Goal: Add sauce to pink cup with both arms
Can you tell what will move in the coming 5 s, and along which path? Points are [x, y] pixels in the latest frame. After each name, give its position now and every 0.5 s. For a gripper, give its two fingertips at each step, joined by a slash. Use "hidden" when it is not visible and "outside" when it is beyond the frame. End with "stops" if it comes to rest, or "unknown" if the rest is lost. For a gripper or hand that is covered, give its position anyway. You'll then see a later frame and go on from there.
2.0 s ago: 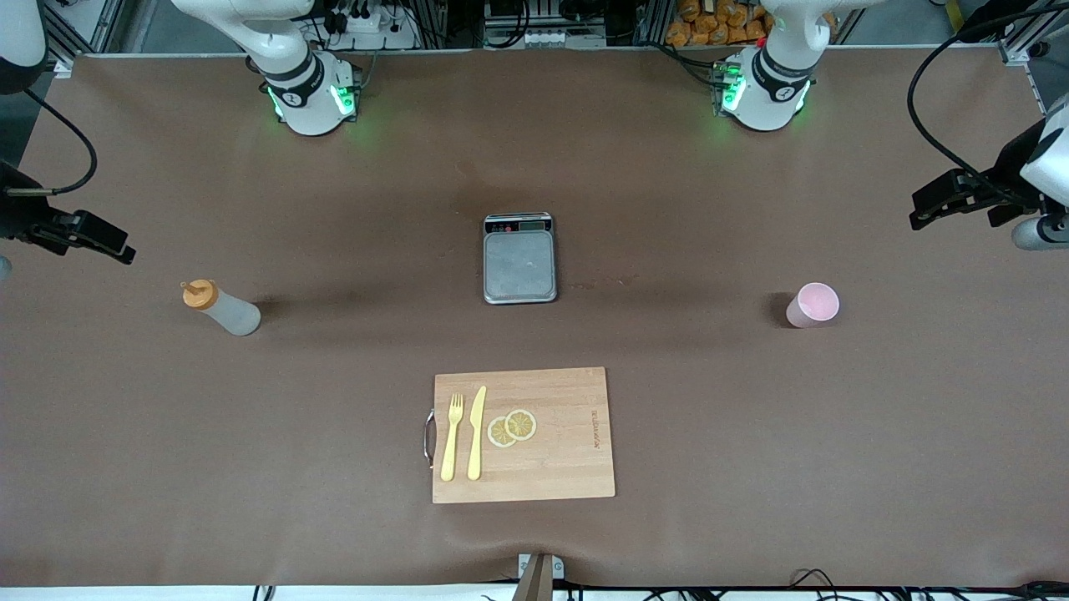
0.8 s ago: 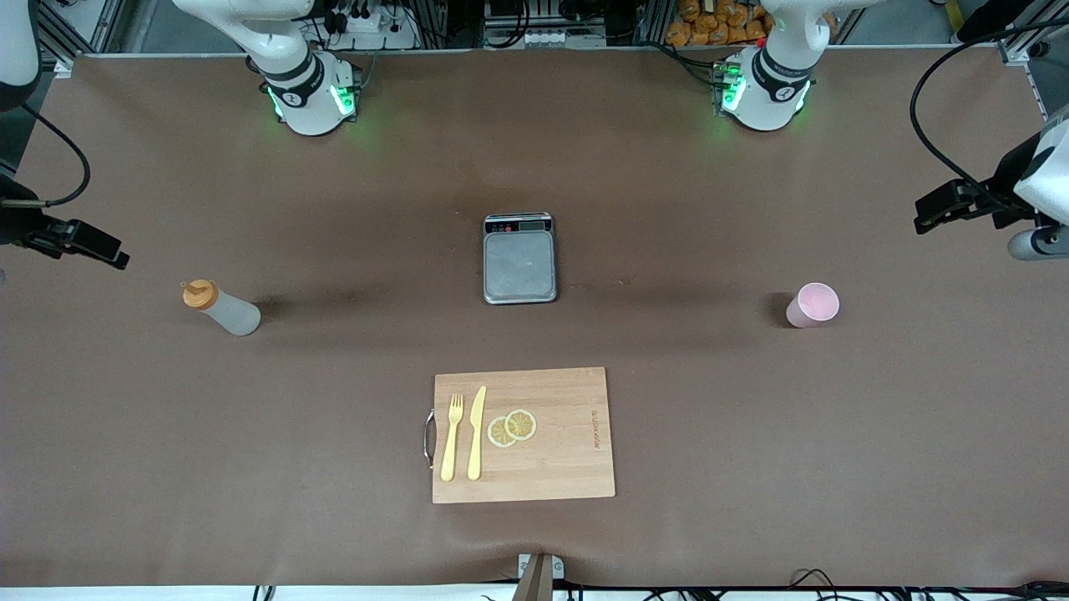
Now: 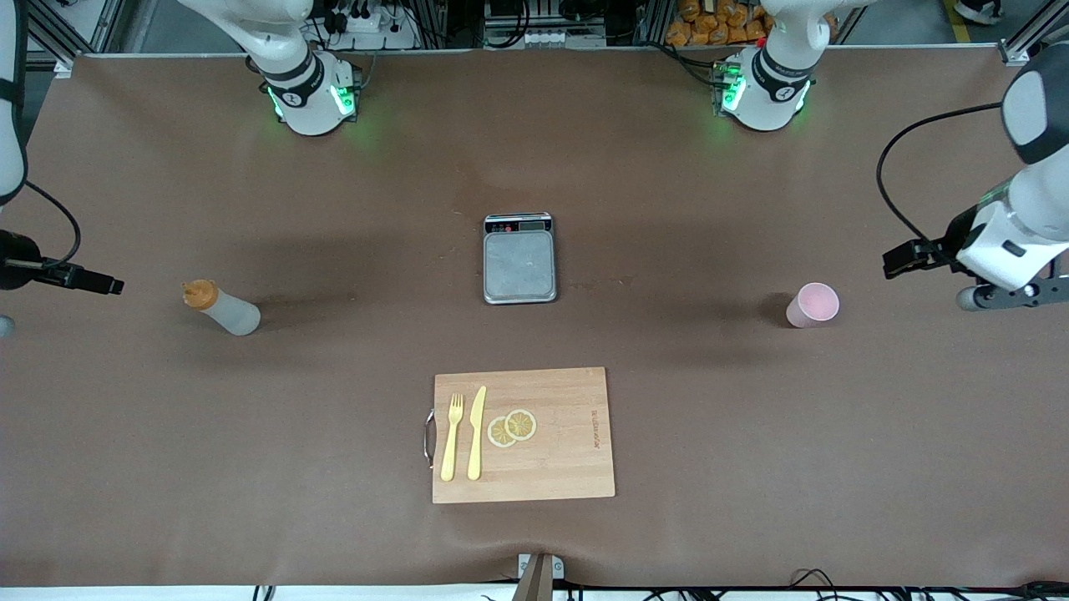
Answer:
pink cup: [812, 304] [812, 304] [812, 304] [812, 304] [812, 304] [812, 304] [812, 304] [807, 302] [801, 300] [795, 297] [712, 283]
robot's left gripper: [891, 273]/[951, 266] [861, 285]/[914, 278] [840, 286]/[889, 280] [829, 291]/[875, 285] [822, 295]/[867, 289] [819, 297]/[863, 291] [815, 299]/[855, 293] [821, 298]/[836, 296] [837, 302]/[839, 302] [816, 297]/[818, 297] [731, 281]/[733, 281]
robot's right gripper: [70, 274]/[120, 287] [89, 282]/[135, 297] [124, 296]/[159, 314] [166, 308]/[191, 330] [193, 305]/[215, 332] [217, 300]/[238, 326] [225, 296]/[245, 321] [231, 299]/[245, 316] [233, 299]/[246, 315] [236, 299]/[251, 314] [237, 300]/[257, 316]

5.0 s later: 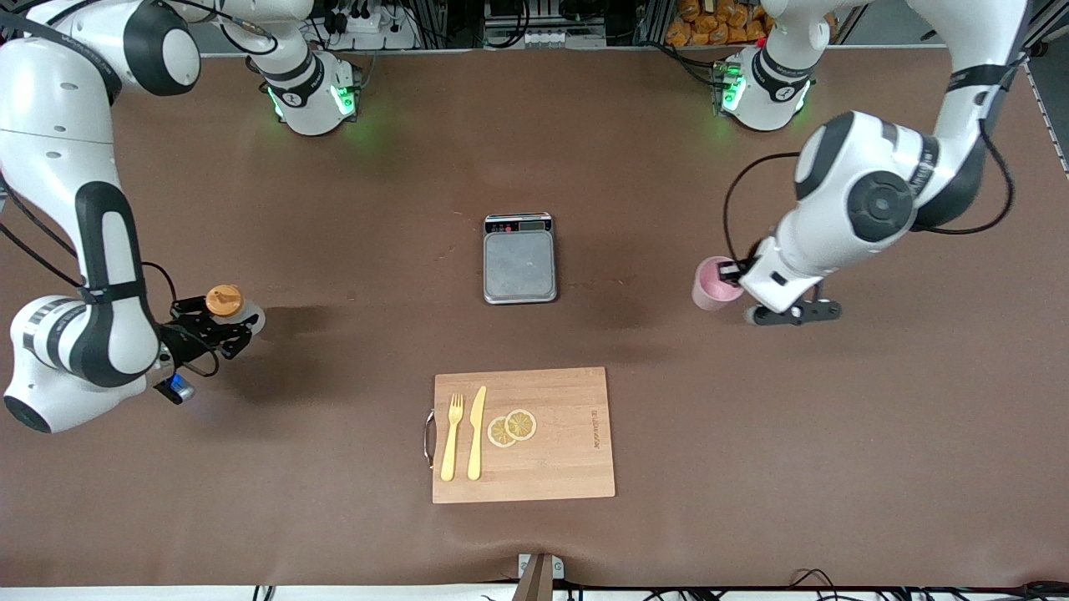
pink cup: [717, 284] [629, 261] [550, 256] [526, 254] [520, 257] stops
sauce bottle with orange cap: [236, 311] [245, 311] [271, 309] [297, 307] [324, 304] [353, 301] [377, 296] [401, 291] [425, 286] [435, 278] [442, 271]
robot's left gripper: [737, 282]/[738, 282] [647, 257]/[648, 257] [566, 250]/[567, 249] [542, 248]/[544, 248] [535, 252]/[537, 251] [533, 258]/[535, 257] [518, 262]/[549, 249] [554, 276]/[598, 256] [654, 301]/[705, 279] [768, 302]/[823, 280] [856, 276]/[922, 260]
robot's right gripper: [236, 300]/[256, 316] [241, 299]/[262, 316] [268, 297]/[288, 314] [291, 293]/[311, 311] [313, 288]/[331, 307] [336, 285]/[353, 304] [356, 278]/[370, 298] [379, 269]/[390, 290] [399, 259]/[408, 280] [406, 247]/[414, 268] [416, 240]/[422, 261]

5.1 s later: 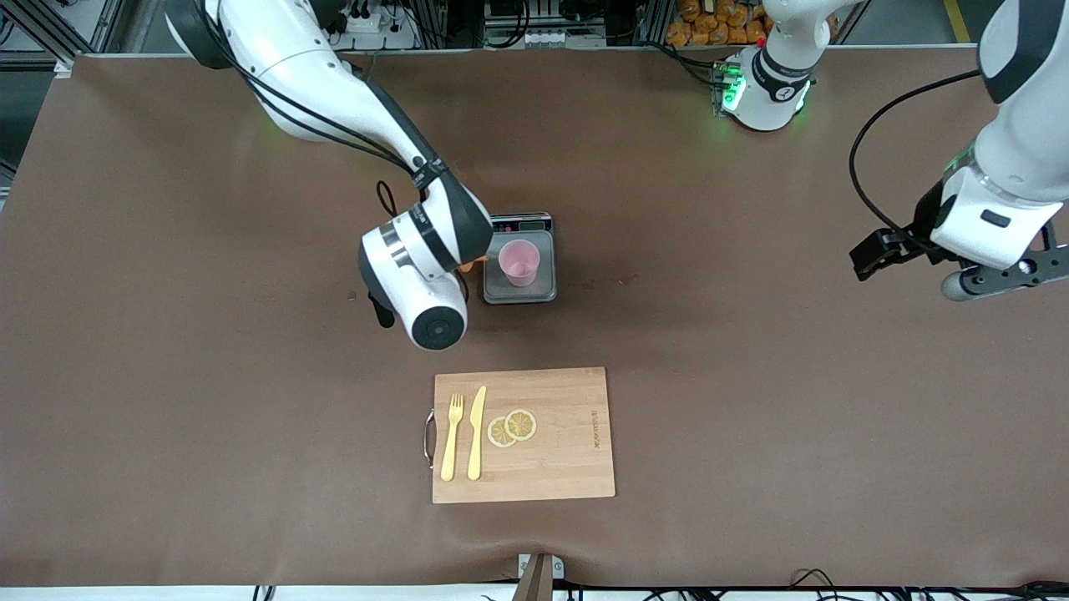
sauce bottle with orange cap: [443, 270] [447, 263] [448, 256] [447, 253] [446, 250] [446, 249] [446, 247] [446, 247] [446, 247] [439, 251] hidden
robot's left gripper: [861, 275]/[927, 259] [888, 262]/[957, 249] [925, 248]/[996, 240] [990, 203]/[1064, 198] [985, 195]/[1058, 191] [978, 196]/[1050, 192] stops

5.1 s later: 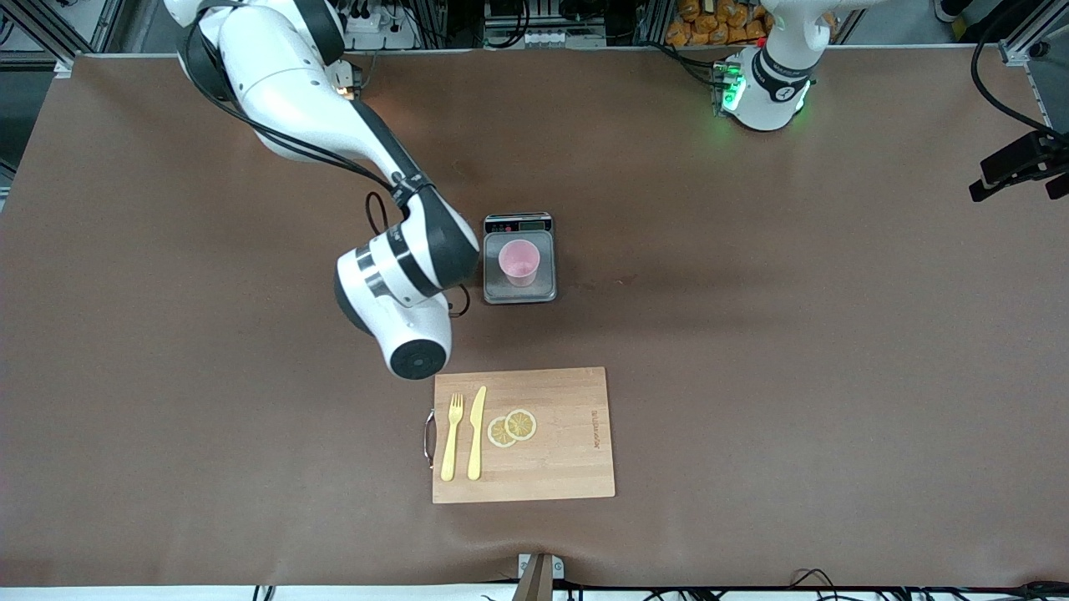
sauce bottle with orange cap: hidden hidden [261, 274] [220, 274] [202, 277] [209, 281] [227, 284] [235, 284] stops
robot's right gripper: [409, 238]/[420, 253] [372, 257]/[388, 269] [275, 262]/[296, 272] [221, 265]/[239, 273] [205, 269]/[220, 274] [220, 276]/[233, 281] [236, 278]/[249, 283] [242, 279]/[256, 284] [233, 276]/[259, 285] [203, 272]/[238, 288] [186, 275]/[228, 296]

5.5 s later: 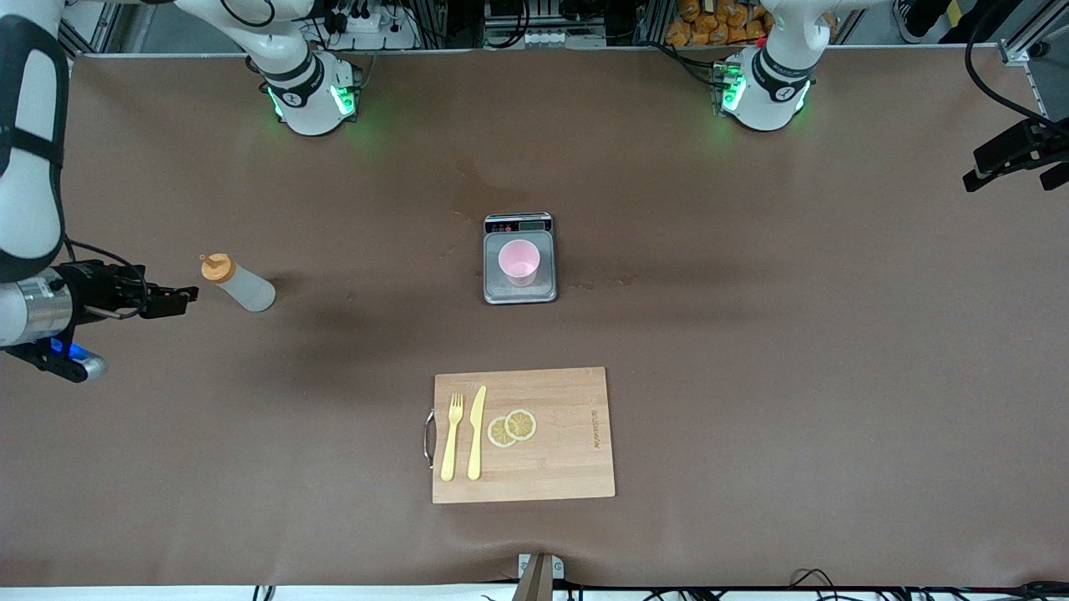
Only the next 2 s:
robot's left gripper: [969, 186]/[1041, 183] [961, 177]/[1032, 175] [948, 180]/[1023, 179] [920, 213]/[991, 215] [913, 215]/[986, 218]
robot's right gripper: [146, 272]/[195, 292] [131, 254]/[185, 271] [106, 235]/[167, 245] [69, 233]/[136, 239] [57, 231]/[126, 238]

